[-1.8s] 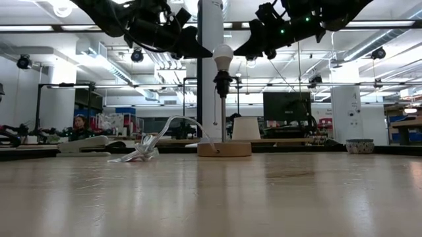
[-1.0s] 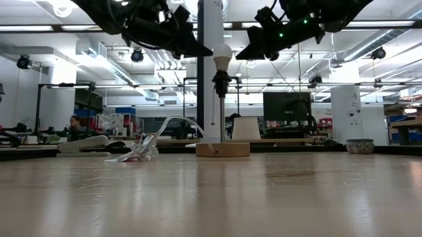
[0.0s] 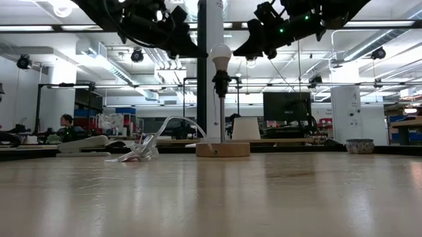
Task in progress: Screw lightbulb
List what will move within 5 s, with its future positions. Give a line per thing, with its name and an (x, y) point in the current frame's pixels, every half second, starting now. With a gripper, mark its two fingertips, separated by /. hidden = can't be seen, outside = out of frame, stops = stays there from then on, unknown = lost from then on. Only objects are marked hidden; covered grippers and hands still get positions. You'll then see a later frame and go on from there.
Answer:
robot's right gripper: (235, 53)/(235, 53) (233, 55)/(233, 55) (232, 53)/(232, 53) (238, 56)/(238, 56) (232, 51)/(232, 51) (237, 57)/(237, 57) (233, 57)/(233, 57) (229, 53)/(229, 53) (236, 61)/(236, 61) (232, 56)/(232, 56) (235, 56)/(235, 56)

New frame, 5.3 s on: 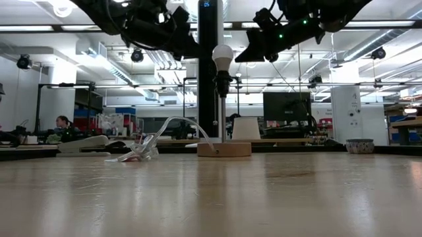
robot's left gripper: (211, 56)/(211, 56) (213, 63)/(213, 63) (211, 65)/(211, 65) (215, 53)/(215, 53) (213, 58)/(213, 58) (210, 63)/(210, 63) (213, 60)/(213, 60) stops

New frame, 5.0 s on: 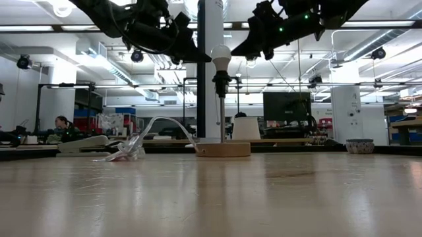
robot's left gripper: (211, 60)/(211, 60) (208, 57)/(208, 57) (212, 58)/(212, 58) (212, 59)/(212, 59) (208, 55)/(208, 55) (209, 51)/(209, 51) (212, 60)/(212, 60) (210, 57)/(210, 57) (209, 34)/(209, 34) (198, 5)/(198, 5) (184, 4)/(184, 4)
robot's right gripper: (232, 53)/(232, 53) (237, 60)/(237, 60) (234, 55)/(234, 55) (233, 54)/(233, 54) (239, 51)/(239, 51) (238, 54)/(238, 54) (234, 58)/(234, 58) (236, 58)/(236, 58) (236, 51)/(236, 51) (240, 24)/(240, 24) (247, 8)/(247, 8)

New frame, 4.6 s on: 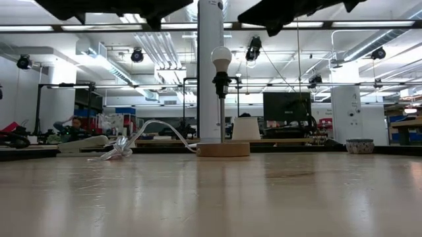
robot's left gripper: (194, 2)/(194, 2) (183, 5)/(183, 5) (177, 8)/(177, 8) (174, 14)/(174, 14) (197, 43)/(197, 43) (212, 57)/(212, 57) (214, 58)/(214, 58) (216, 57)/(216, 57) (217, 58)/(217, 58) (210, 63)/(210, 63) (213, 64)/(213, 64)
robot's right gripper: (241, 20)/(241, 20) (252, 9)/(252, 9) (273, 8)/(273, 8) (276, 15)/(276, 15) (254, 34)/(254, 34) (235, 43)/(235, 43) (230, 49)/(230, 49) (230, 47)/(230, 47) (230, 50)/(230, 50) (234, 56)/(234, 56) (235, 48)/(235, 48)

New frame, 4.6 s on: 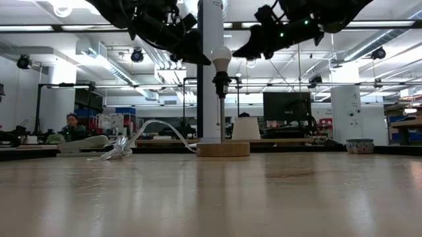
robot's left gripper: (209, 64)/(209, 64) (213, 64)/(213, 64) (208, 68)/(208, 68) (213, 60)/(213, 60) (210, 64)/(210, 64) (214, 57)/(214, 57) (211, 60)/(211, 60) (214, 53)/(214, 53) (212, 53)/(212, 53) (217, 54)/(217, 54) (217, 51)/(217, 51)

